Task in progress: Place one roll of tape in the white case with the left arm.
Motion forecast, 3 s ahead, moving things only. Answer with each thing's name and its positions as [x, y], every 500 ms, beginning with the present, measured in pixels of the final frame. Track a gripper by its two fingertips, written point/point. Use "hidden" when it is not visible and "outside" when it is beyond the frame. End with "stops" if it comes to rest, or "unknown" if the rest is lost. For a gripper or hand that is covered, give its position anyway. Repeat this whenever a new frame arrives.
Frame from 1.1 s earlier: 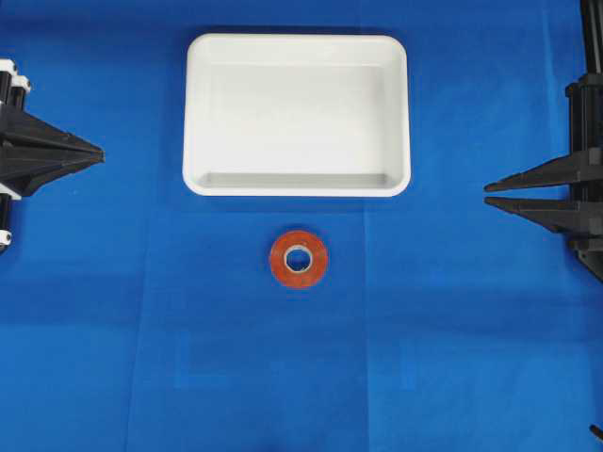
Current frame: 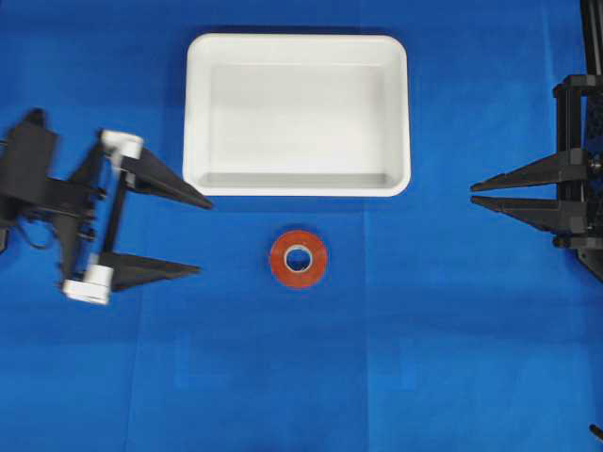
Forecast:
orange tape roll: [299, 259] [299, 259] [299, 259] [299, 259] [300, 248] [301, 134] [290, 136]
left gripper: [212, 205]/[201, 270] [242, 216]/[233, 278] [273, 226]/[265, 286] [303, 236]/[297, 294] [303, 224]/[296, 275] [296, 109]/[300, 164] [288, 110]/[298, 165]
right gripper: [470, 188]/[470, 200] [465, 189]/[465, 200] [460, 189]/[460, 200] [455, 189]/[455, 200] stops

